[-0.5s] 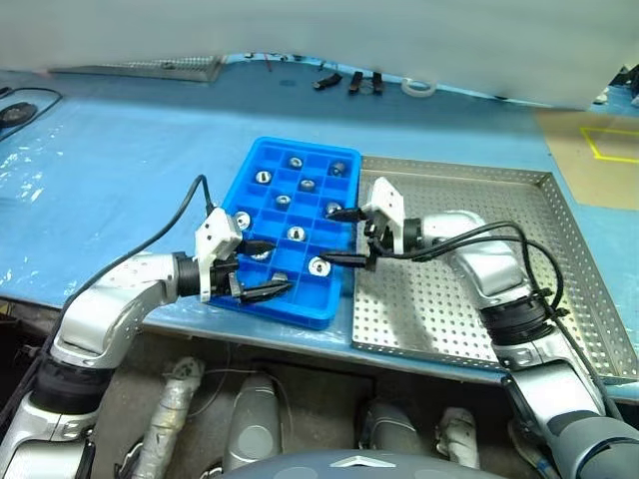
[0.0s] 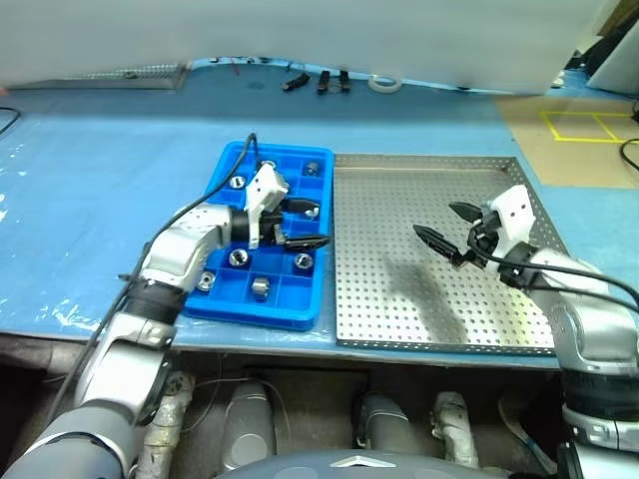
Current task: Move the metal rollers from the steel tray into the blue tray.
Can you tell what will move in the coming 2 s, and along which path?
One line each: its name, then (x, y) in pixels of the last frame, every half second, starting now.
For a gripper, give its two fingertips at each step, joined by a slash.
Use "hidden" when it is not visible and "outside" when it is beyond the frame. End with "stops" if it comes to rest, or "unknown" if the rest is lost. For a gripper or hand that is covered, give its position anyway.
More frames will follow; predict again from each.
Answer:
left gripper: (330, 239)/(319, 205) (349, 234)/(335, 200) (338, 235)/(324, 202) (326, 237)/(313, 204) (312, 235)/(299, 202)

